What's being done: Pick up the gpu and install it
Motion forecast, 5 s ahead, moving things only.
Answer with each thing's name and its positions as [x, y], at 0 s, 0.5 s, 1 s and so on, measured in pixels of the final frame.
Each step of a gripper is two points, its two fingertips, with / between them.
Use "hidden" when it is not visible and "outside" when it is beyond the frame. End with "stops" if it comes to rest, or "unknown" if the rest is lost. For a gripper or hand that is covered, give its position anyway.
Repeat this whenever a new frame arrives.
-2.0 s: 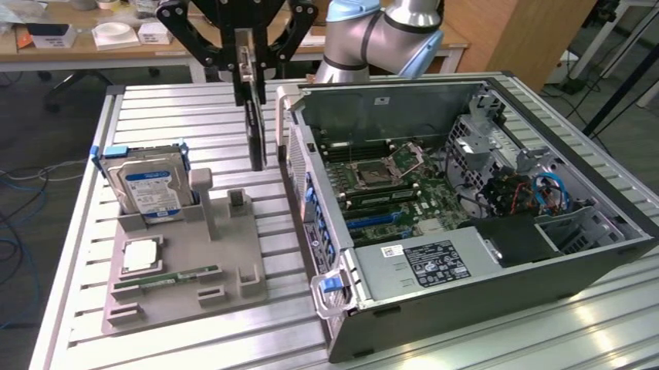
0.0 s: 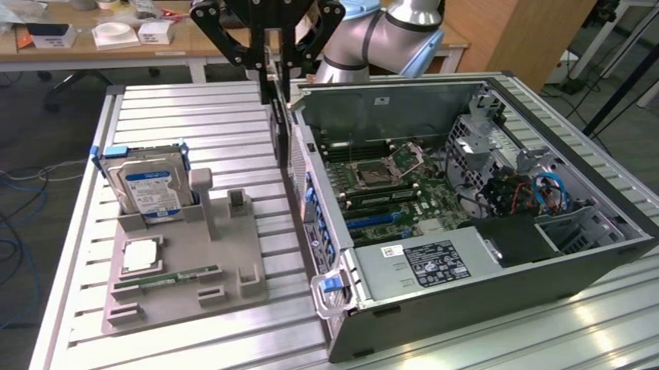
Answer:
graphics card: [278, 107] [286, 107] [294, 107] [303, 107] [310, 107] [318, 107] [325, 106] [332, 106] [339, 105] [346, 104] [353, 103]
gripper: [284, 99]/[269, 100] [292, 99]/[277, 100] [299, 98]/[284, 99] [306, 98]/[292, 99] [314, 97]/[299, 98] [321, 97]/[306, 98] [328, 97]/[313, 97] [335, 96]/[320, 97] [341, 96]/[327, 97] [348, 95]/[334, 96] [354, 95]/[340, 96]

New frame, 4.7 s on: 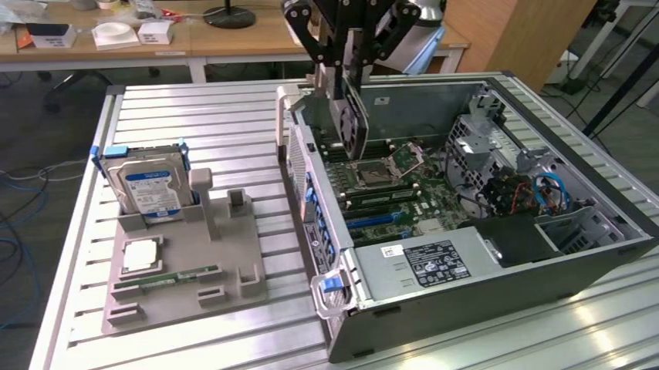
graphics card: [349, 104] [356, 103] [362, 102] [369, 102] [376, 101] [382, 100] [389, 99] [396, 99] [402, 99] [408, 98] [414, 97]
gripper: [350, 95]/[336, 96] [357, 95]/[343, 96] [363, 94]/[350, 95] [370, 94]/[357, 95] [377, 93]/[364, 94] [384, 93]/[371, 94] [391, 92]/[378, 93] [398, 92]/[385, 93] [404, 92]/[391, 92] [411, 91]/[398, 92] [417, 91]/[405, 92]

